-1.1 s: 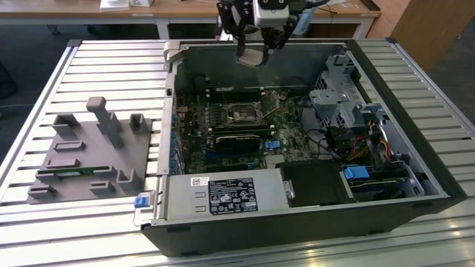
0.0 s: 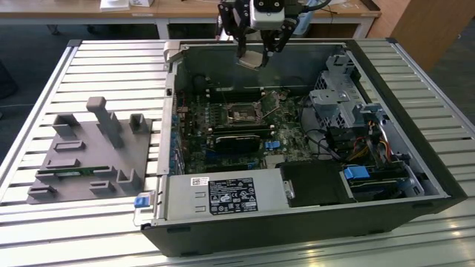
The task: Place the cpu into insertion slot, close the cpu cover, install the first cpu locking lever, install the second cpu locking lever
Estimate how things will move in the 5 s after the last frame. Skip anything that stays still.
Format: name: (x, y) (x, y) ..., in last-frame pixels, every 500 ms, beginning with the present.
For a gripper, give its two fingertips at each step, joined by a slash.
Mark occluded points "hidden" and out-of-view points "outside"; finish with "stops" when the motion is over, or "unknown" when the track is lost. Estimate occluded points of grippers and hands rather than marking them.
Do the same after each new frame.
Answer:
gripper: (262, 70)/(242, 63) (262, 71)/(243, 64) (262, 72)/(244, 64) (261, 73)/(243, 65) (261, 74)/(242, 65) (260, 74)/(242, 65) (260, 75)/(243, 66) (260, 76)/(243, 66) (260, 77)/(244, 66) stops

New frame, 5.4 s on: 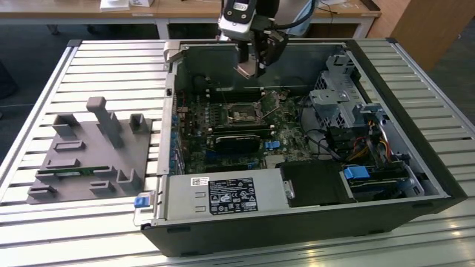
gripper: (258, 81)/(244, 69) (257, 82)/(245, 70) (257, 83)/(246, 70) (257, 84)/(246, 71) (256, 85)/(247, 72) (256, 86)/(247, 73) (256, 87)/(247, 73) (255, 88)/(248, 74) stops

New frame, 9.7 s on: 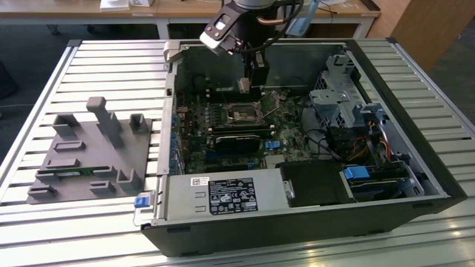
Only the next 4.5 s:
silver CPU chip: (247, 85) (247, 86) (247, 87) (247, 88) (247, 89) (247, 90) (246, 92) (247, 94) (247, 97) (247, 99)
gripper: (253, 98)/(249, 84) (253, 99)/(249, 85) (253, 100)/(249, 86) (253, 101)/(249, 87) (252, 102)/(249, 88) (252, 103)/(248, 89) (252, 105)/(248, 91) (252, 108)/(248, 94) stops

